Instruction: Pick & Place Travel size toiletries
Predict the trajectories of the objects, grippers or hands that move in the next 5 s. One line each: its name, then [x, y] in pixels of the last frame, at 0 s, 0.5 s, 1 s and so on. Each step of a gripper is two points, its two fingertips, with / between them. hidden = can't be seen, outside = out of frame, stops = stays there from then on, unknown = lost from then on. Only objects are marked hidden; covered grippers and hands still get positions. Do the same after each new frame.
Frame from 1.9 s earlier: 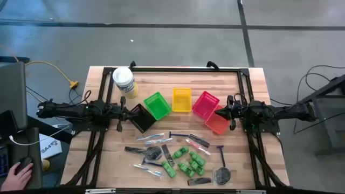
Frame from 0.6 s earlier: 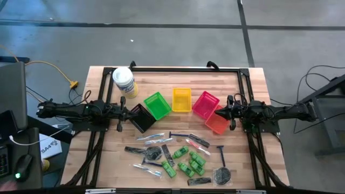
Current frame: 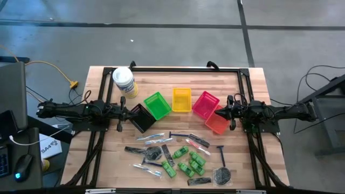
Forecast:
small green bottle: [181, 152] [181, 152] [181, 152] [181, 152] [181, 152] [181, 152] [181, 152] [181, 152] [181, 152] [182, 147] [183, 143]
robot's right gripper: [214, 112]/[214, 112] [214, 112]/[214, 112] [215, 109]/[215, 109] [212, 108]/[212, 108] [195, 115]/[195, 115] [181, 143]/[180, 139] [182, 153]/[178, 143] [182, 156]/[178, 147] [182, 158]/[177, 149] [181, 156]/[179, 152] [182, 152]/[179, 147]

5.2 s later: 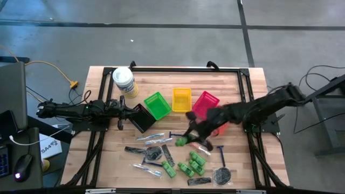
small green bottle: [184, 141] [200, 127] [216, 114] [222, 109] [221, 107] [211, 100] [194, 93] [186, 92] [181, 93] [181, 97] [181, 100]
robot's right gripper: [186, 143]/[183, 138] [210, 115]/[209, 110] [222, 112]/[220, 108] [221, 113]/[220, 108] [220, 113]/[220, 108] [212, 104]/[212, 100] [188, 90]/[190, 87] [181, 93]/[183, 91] [178, 97]/[181, 96] [179, 98]/[181, 97] [179, 102]/[181, 100]

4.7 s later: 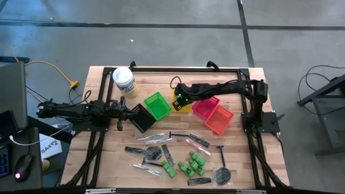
robot's left gripper: [138, 113]/[138, 113] [138, 113]/[138, 113] [138, 113]/[138, 113] [138, 113]/[138, 113] [138, 114]/[138, 114] [138, 114]/[138, 114] [138, 114]/[138, 114] [138, 114]/[138, 114] [138, 114]/[138, 114] [141, 109]/[141, 109] [159, 113]/[159, 113]
robot's right gripper: [179, 101]/[181, 99] [179, 102]/[181, 100] [177, 102]/[181, 99] [177, 98]/[181, 93] [186, 100]/[187, 95] [211, 108]/[211, 108] [219, 114]/[219, 114] [218, 118]/[218, 118] stops

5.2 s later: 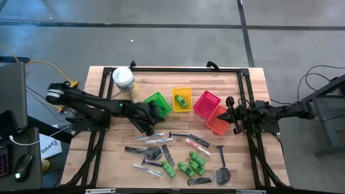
blue disposable razor: [178, 135] [178, 135] [178, 135] [178, 135] [178, 135] [179, 135] [178, 129] [162, 123] [146, 117] [130, 110] [132, 112]
robot's left gripper: [166, 121]/[166, 122] [179, 128]/[179, 134] [180, 126]/[179, 132] [181, 130]/[180, 136] [181, 131]/[180, 137] [180, 134]/[180, 135] [181, 128]/[181, 129] [163, 116]/[163, 116] [139, 110]/[139, 110] [132, 109]/[132, 110] [134, 110]/[134, 111]

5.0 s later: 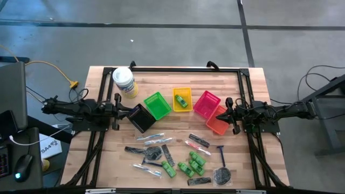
blue disposable razor: [132, 112] [132, 112] [132, 112] [129, 108] [138, 105] [155, 103] [160, 101] [160, 104] [160, 106] stops
robot's left gripper: [134, 110]/[134, 111] [134, 110]/[134, 110] [134, 110]/[134, 111] [133, 109]/[133, 110] [135, 100]/[135, 101] [153, 101]/[153, 102] [158, 99]/[158, 100] [159, 105]/[158, 106] stops

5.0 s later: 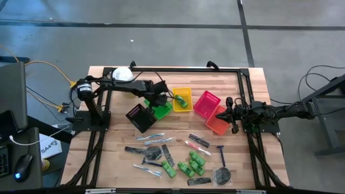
robot's left gripper: [159, 104]/[159, 105] [160, 101]/[158, 105] [153, 95]/[152, 101] [145, 102]/[145, 102] [137, 106]/[137, 106] [136, 109]/[136, 109] stops
robot's right gripper: [215, 117]/[215, 117] [215, 117]/[215, 117] [215, 117]/[215, 117] [215, 117]/[215, 117] [215, 117]/[215, 117] [215, 117]/[215, 117] [215, 117]/[215, 117] [215, 117]/[215, 117] [216, 119]/[216, 119] [214, 113]/[214, 113] [204, 125]/[204, 125]

